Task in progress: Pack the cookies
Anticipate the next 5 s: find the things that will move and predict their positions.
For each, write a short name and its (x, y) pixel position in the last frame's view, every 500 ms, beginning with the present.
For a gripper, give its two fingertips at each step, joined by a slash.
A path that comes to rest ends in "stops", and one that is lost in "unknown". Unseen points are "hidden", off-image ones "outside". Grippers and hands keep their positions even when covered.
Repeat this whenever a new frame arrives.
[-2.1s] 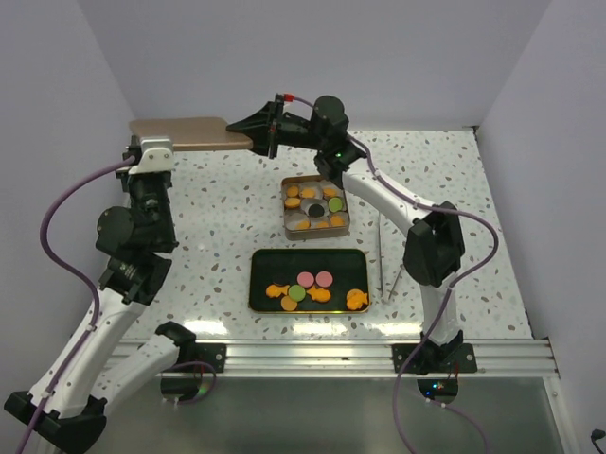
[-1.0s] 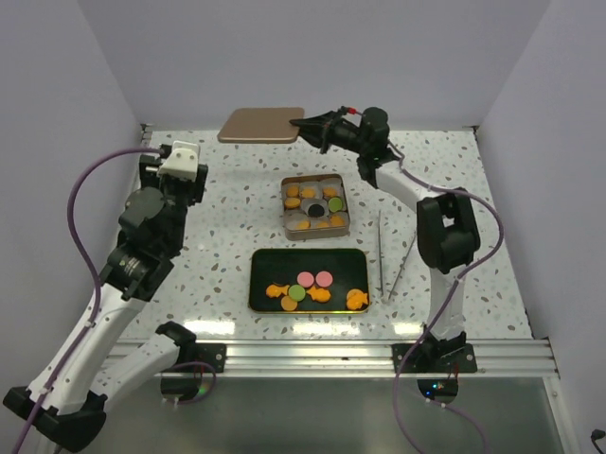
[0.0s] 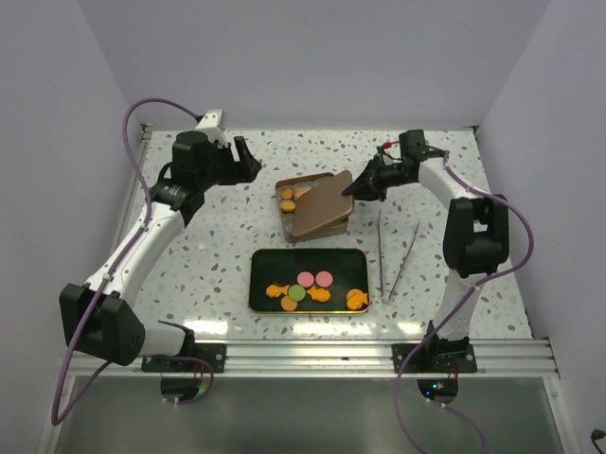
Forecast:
bronze square tin lid: (323, 203) (322, 201) (321, 198) (322, 196) (325, 191) (323, 174) (323, 177) (326, 166) (327, 166) (328, 170) (327, 177)
robot's left gripper: (236, 166)/(259, 165) (245, 178)/(266, 177) (253, 188)/(272, 187) (260, 199)/(278, 196) (268, 204)/(284, 200) (273, 182)/(289, 179) (267, 158)/(282, 153) (252, 185)/(265, 181) (277, 194)/(288, 193) (277, 189)/(279, 189) (266, 192)/(287, 192)
robot's right gripper: (343, 196)/(344, 197) (345, 196)/(346, 197) (342, 191)/(343, 192) (346, 193)/(347, 195) (344, 183)/(344, 185) (346, 165)/(346, 167) (346, 170)/(345, 172) (351, 163)/(350, 165) (352, 162)/(351, 165) (355, 164)/(354, 167) (353, 173)/(352, 175)

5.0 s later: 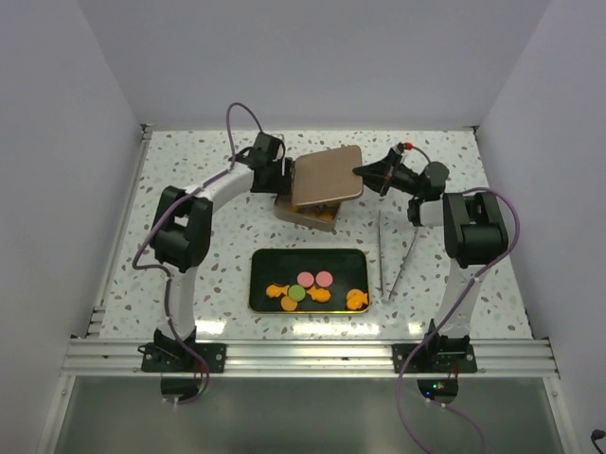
bronze square tin lid: (327, 177) (333, 183) (335, 189) (337, 196) (327, 204) (322, 201) (317, 195) (313, 193) (313, 194) (313, 199) (315, 202)
robot's left gripper: (266, 190)/(287, 191) (267, 209)/(285, 205) (261, 202)/(281, 196) (239, 193)/(257, 184) (252, 203)/(269, 195) (256, 204)/(272, 197) (261, 210)/(277, 203) (261, 210)/(276, 203) (261, 209)/(277, 204) (263, 210)/(279, 205) (266, 211)/(282, 206)
robot's right gripper: (353, 172)/(353, 174) (354, 180)/(354, 182) (357, 192)/(358, 193) (356, 195)/(356, 197) (349, 210)/(350, 212) (343, 213)/(345, 217) (341, 206)/(343, 213) (334, 202)/(340, 214) (328, 201)/(339, 211) (324, 209)/(341, 219) (324, 210)/(345, 220)

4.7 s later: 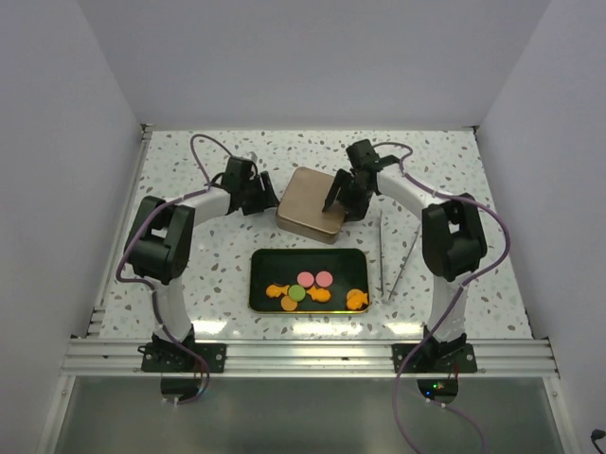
robot's left gripper: (264, 210)/(280, 205) (266, 211)/(282, 207) (264, 211)/(281, 207) (264, 215)/(281, 212) (265, 211)/(282, 208) (265, 207)/(283, 204) (273, 212)/(291, 209) (271, 205)/(290, 203) (220, 168)/(247, 163) (187, 220)/(218, 213) (161, 241)/(196, 230)
robot's right gripper: (323, 211)/(342, 221) (322, 210)/(345, 222) (319, 208)/(346, 220) (320, 209)/(348, 219) (321, 210)/(350, 219) (320, 212)/(348, 221) (318, 212)/(347, 221) (319, 203)/(347, 213) (330, 171)/(359, 181) (363, 218)/(392, 220) (376, 243)/(406, 242)

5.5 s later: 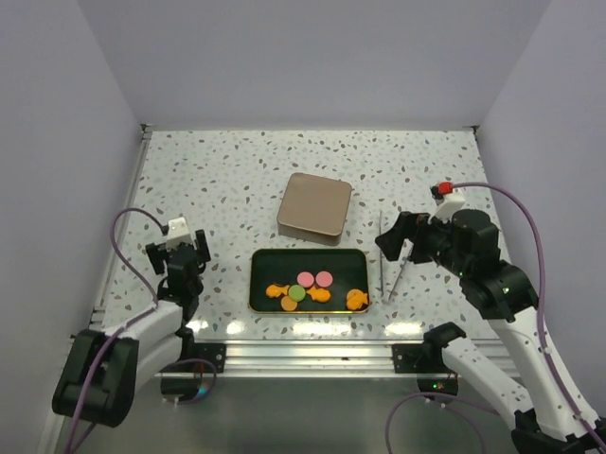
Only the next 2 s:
robot's left gripper: (159, 250)/(192, 241) (165, 214)/(195, 207) (180, 218)/(212, 218) stops
robot's right gripper: (377, 238)/(408, 235) (377, 235)/(408, 231) (380, 235)/(413, 230) (405, 236)/(439, 239) (407, 220)/(439, 226)

